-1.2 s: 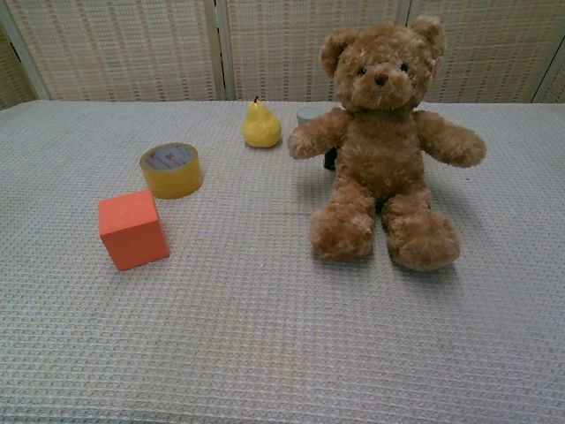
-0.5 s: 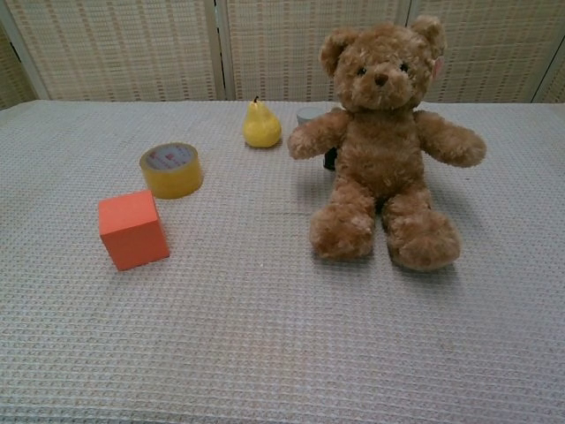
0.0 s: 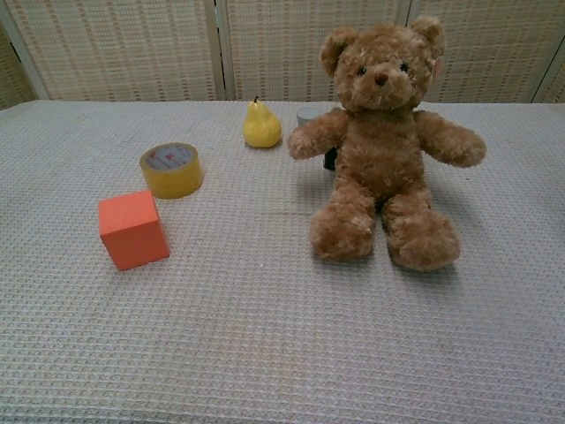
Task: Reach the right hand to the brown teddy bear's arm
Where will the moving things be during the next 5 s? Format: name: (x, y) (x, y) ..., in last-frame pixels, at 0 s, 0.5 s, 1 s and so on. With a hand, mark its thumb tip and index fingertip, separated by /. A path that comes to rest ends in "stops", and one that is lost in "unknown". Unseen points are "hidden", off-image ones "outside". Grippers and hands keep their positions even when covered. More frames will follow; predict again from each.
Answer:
silver and black robot hand: outside (533, 163)/(524, 103) (498, 168)/(489, 112) (476, 174)/(468, 121) (463, 172)/(459, 128) (464, 155)/(463, 124) (469, 153)/(468, 126) (468, 164)/(468, 137) (471, 156)/(473, 129) (475, 150)/(477, 123) (475, 155)/(479, 130)

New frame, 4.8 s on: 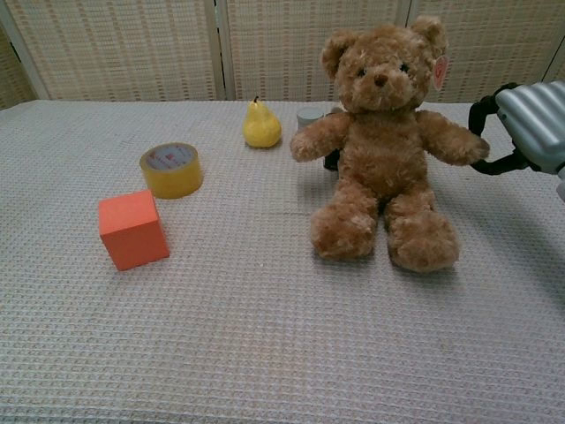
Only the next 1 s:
silver and black robot hand: (471, 163)/(474, 137) (479, 142)/(486, 120) (480, 165)/(487, 137)

